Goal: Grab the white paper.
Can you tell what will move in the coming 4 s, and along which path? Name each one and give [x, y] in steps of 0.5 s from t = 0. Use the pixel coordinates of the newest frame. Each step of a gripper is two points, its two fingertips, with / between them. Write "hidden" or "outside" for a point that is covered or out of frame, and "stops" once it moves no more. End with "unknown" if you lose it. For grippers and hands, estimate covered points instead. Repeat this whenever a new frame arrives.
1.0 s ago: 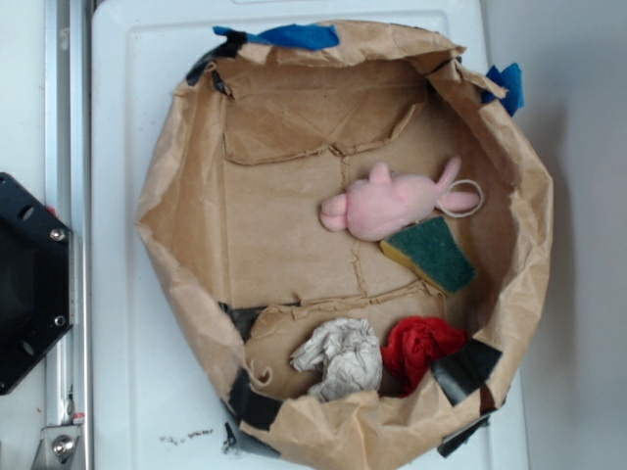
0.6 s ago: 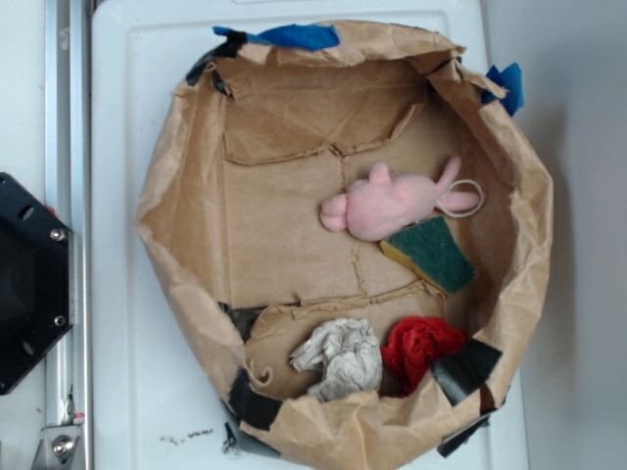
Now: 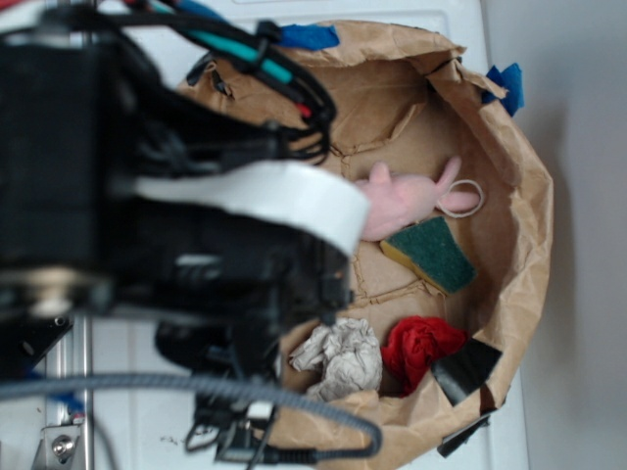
crumpled white paper: [340, 359] [340, 359] [340, 359] [341, 366] [347, 361] [352, 351] [358, 342] [355, 284] [345, 194]
crumpled red cloth: [423, 354] [423, 354] [423, 354] [423, 354] [425, 353] [427, 351] [428, 348] [422, 340] [411, 328]
robot's right gripper: [265, 231]/[262, 360] [325, 201]/[302, 306] [347, 233]/[327, 327] [338, 289]/[312, 380] [348, 312]/[325, 396] [356, 332]/[339, 393] [351, 332]/[343, 365] [359, 265]/[357, 291] [315, 185]/[324, 214]

